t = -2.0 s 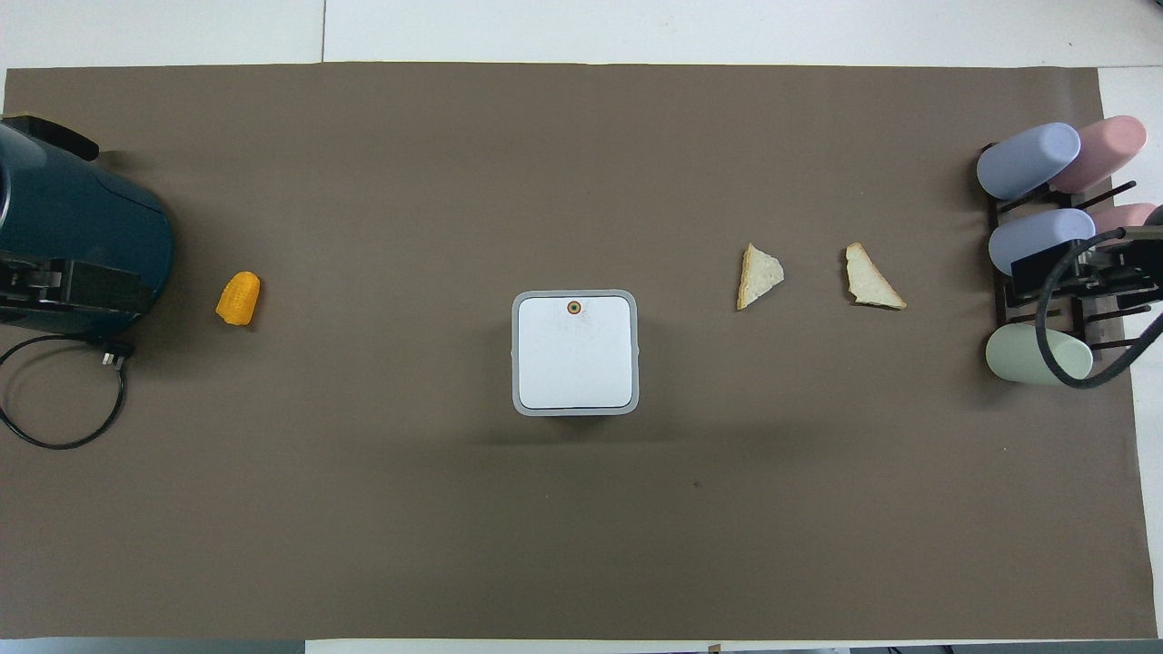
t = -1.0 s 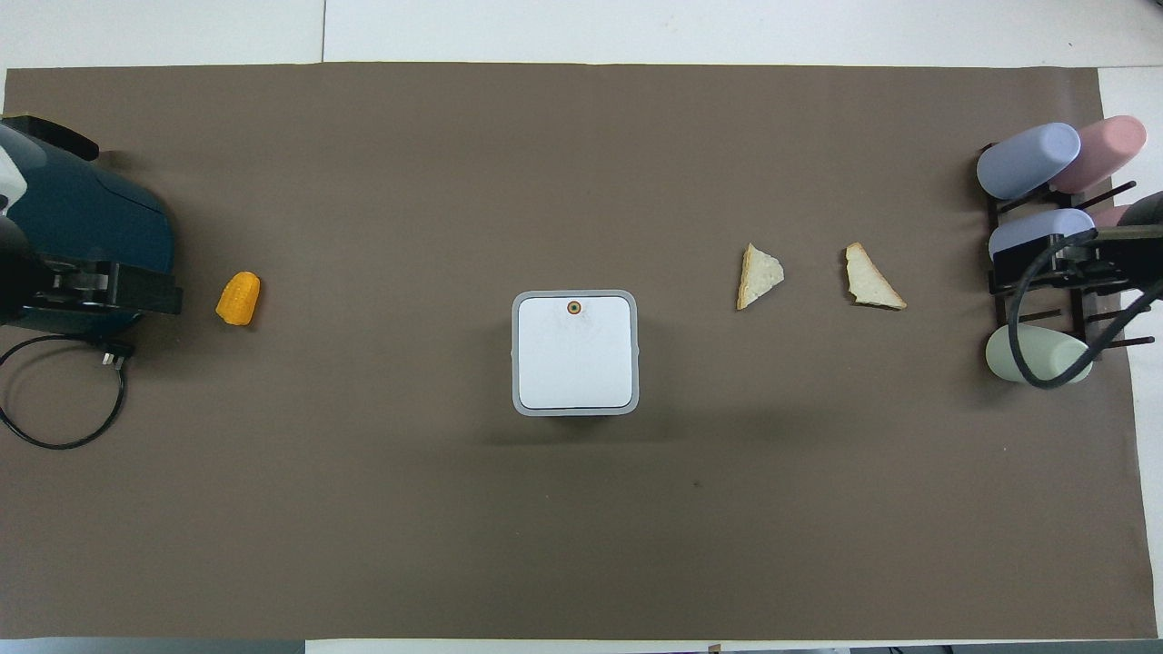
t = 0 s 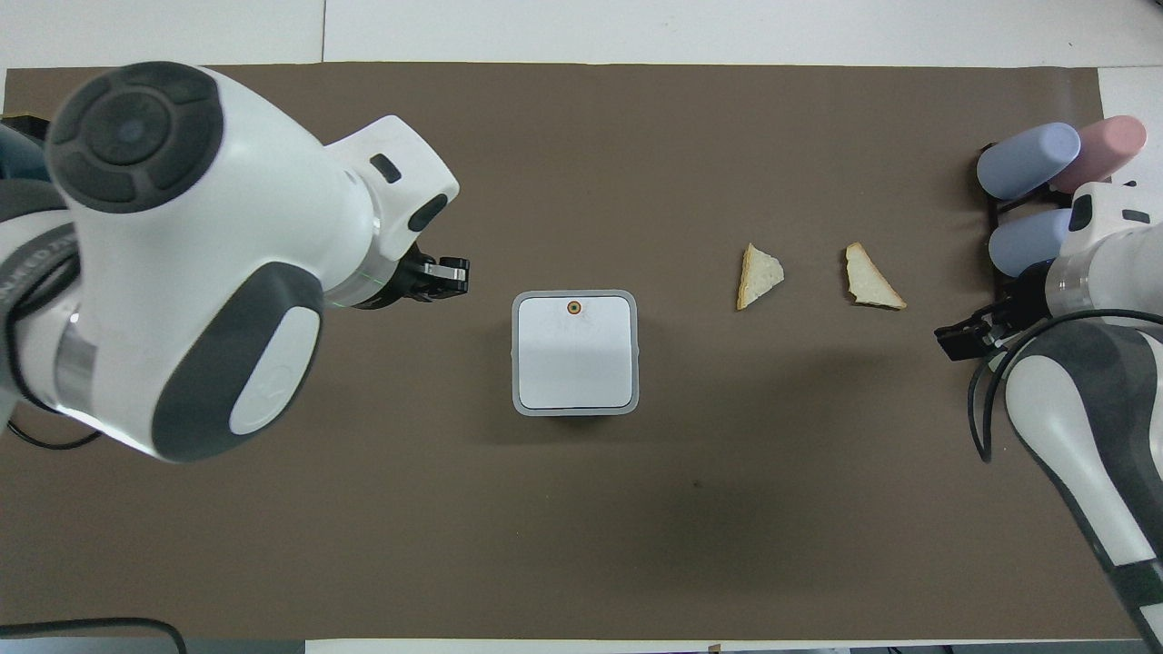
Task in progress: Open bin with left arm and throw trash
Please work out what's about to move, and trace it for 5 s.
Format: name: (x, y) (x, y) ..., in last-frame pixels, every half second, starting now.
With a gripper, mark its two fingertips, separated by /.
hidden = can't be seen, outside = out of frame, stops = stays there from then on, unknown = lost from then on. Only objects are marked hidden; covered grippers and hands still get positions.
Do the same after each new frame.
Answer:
long triangular bread piece: (870, 280) (870, 280) (870, 280) (870, 280) (870, 280) (872, 277) (876, 271) (902, 268) (943, 285) (950, 289) (952, 291)
robot's left gripper: (451, 285)/(450, 285) (531, 275)/(531, 275) (557, 272)/(557, 272) (564, 287)/(563, 287) (565, 296)/(564, 296) (567, 297)/(566, 297) (568, 299)/(568, 299) (568, 300)/(568, 300) (568, 300)/(567, 300) (568, 300)/(567, 300) (550, 302)/(550, 302)
robot's right gripper: (1000, 286)/(943, 335) (960, 271)/(928, 332) (939, 273)/(922, 337) (910, 279)/(896, 338) (903, 282)/(891, 332) (891, 305)/(890, 309) (902, 296)/(902, 299) (933, 303)/(932, 306) (965, 329)/(962, 331) (969, 338)/(967, 341) (969, 338)/(966, 341)

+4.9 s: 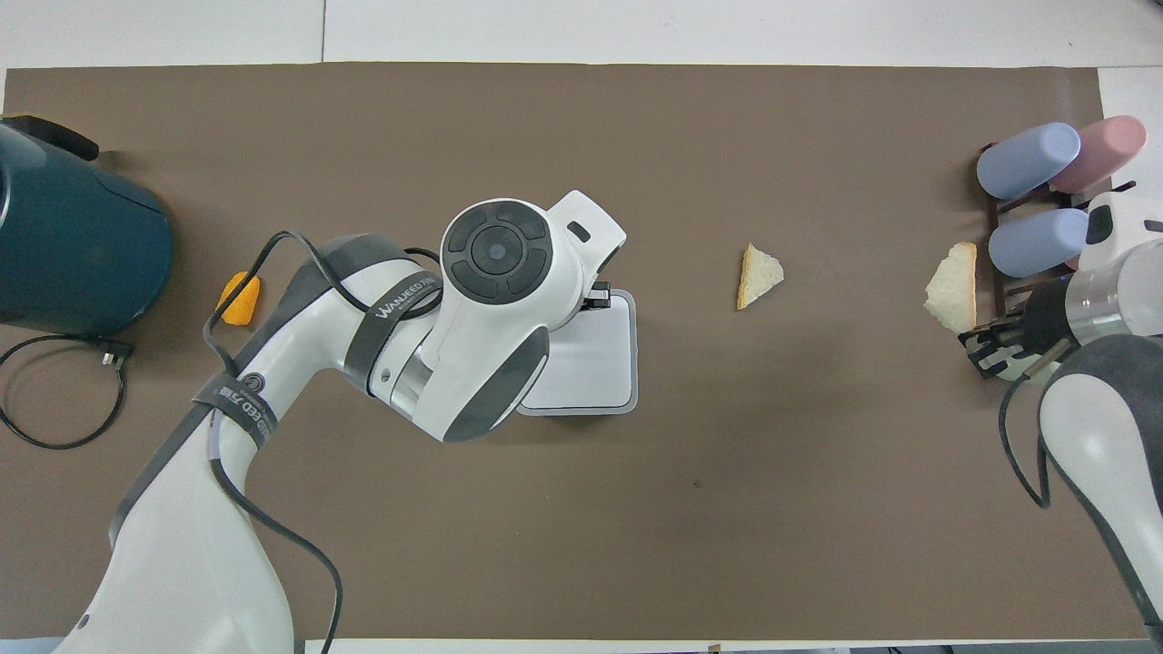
white bin lid: (574, 352) (574, 371) (574, 398) stops
long triangular bread piece: (952, 291) (944, 290) (849, 278) (700, 285) (605, 301) (586, 321) (587, 331) (596, 339) (607, 346) stops
orange food piece with pale end: hidden (576, 343) (576, 343) (576, 343) (576, 343) (576, 343) hidden hidden hidden (602, 369) (602, 369)
robot's left gripper: (557, 301)/(557, 301) (509, 298)/(508, 298) (368, 319)/(367, 319) (178, 308)/(149, 307) (154, 300)/(46, 296) (139, 298)/(29, 300) (159, 299)/(51, 300) (174, 293)/(70, 294) (167, 261)/(75, 256) (226, 238)/(158, 225) (236, 254)/(173, 234)
robot's right gripper: (969, 338)/(966, 341) (968, 337)/(965, 340) (851, 330)/(848, 332) (684, 324)/(680, 325) (593, 355)/(589, 356) (579, 376)/(575, 377) (577, 382)/(573, 382) (598, 378)/(553, 386) (638, 342)/(562, 351) (749, 282)/(680, 283) (790, 297)/(723, 299)

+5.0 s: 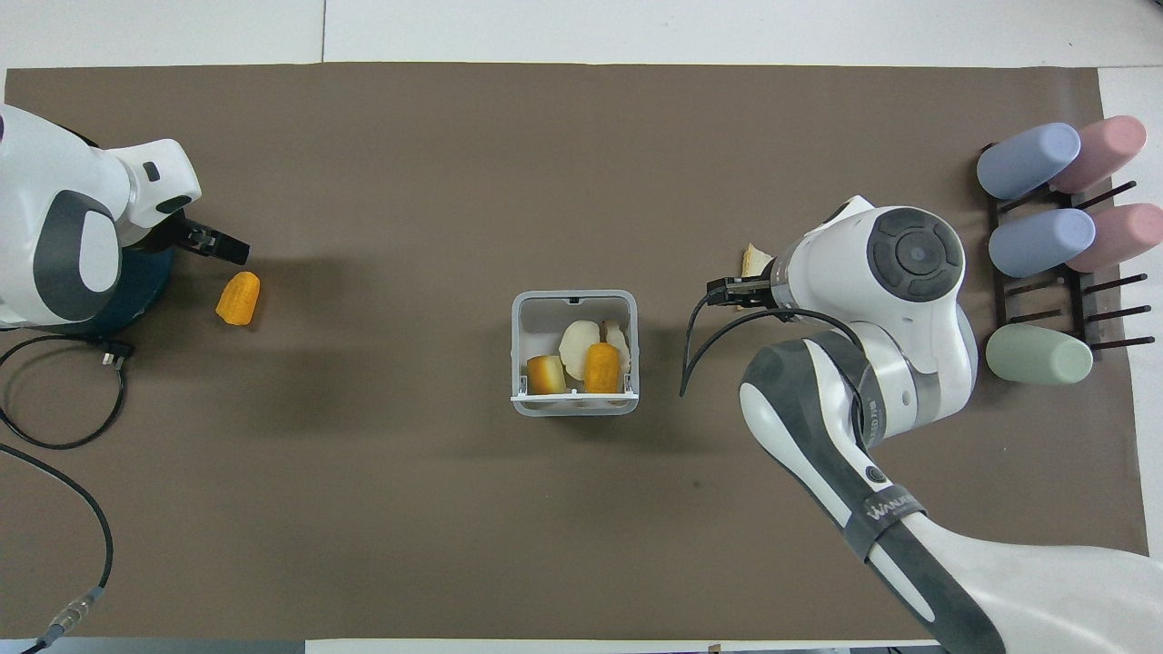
small triangular bread piece: (758, 276) (758, 276) (758, 276) (760, 273) (767, 266) (799, 254) (835, 249) (859, 256) (797, 266) (664, 281) (604, 301)
orange food piece: (238, 298) (238, 298) (237, 297) (235, 277) (350, 257) (488, 299) (568, 327) (593, 334) (601, 334) (602, 334) hidden
robot's left gripper: (235, 253)/(172, 234) (256, 282)/(198, 262) (253, 291)/(221, 280) (234, 260)/(212, 253) (371, 240)/(345, 239) (564, 290)/(537, 289) (571, 305)/(541, 304) (586, 302)/(512, 300) (421, 220)/(339, 229) (215, 239)/(119, 241) (160, 270)/(55, 267)
robot's right gripper: (789, 296)/(722, 298) (780, 311)/(716, 303) (771, 307)/(718, 298) (749, 303)/(740, 301) (748, 292)/(743, 292) (779, 277)/(774, 276) (819, 294)/(813, 293) (849, 308)/(843, 307) (788, 317)/(781, 316) (640, 330)/(634, 328) (572, 345)/(566, 343)

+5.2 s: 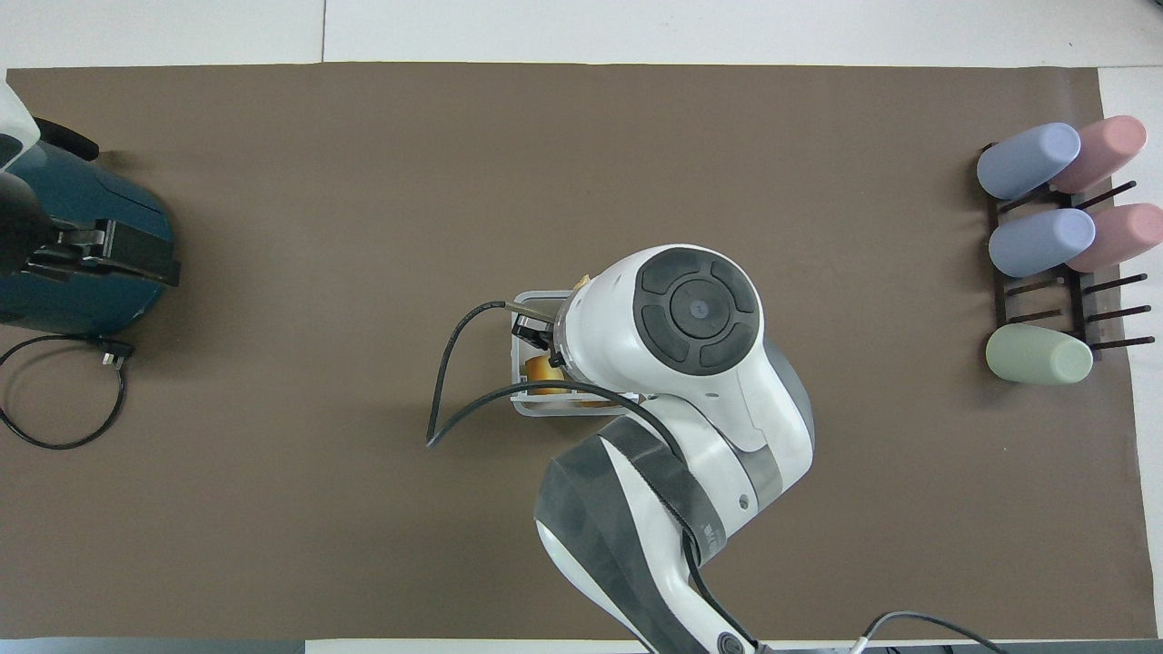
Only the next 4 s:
small triangular bread piece: (589, 309) hidden (568, 347) stops
robot's right gripper: (565, 351)/(559, 349) (572, 365)/(541, 352) (610, 358)/(537, 329) (730, 270)/(654, 252) (877, 240)/(797, 225) (995, 247)/(903, 246) (1088, 273)/(983, 272) (1135, 298)/(1022, 295) (1147, 303)/(1035, 298)

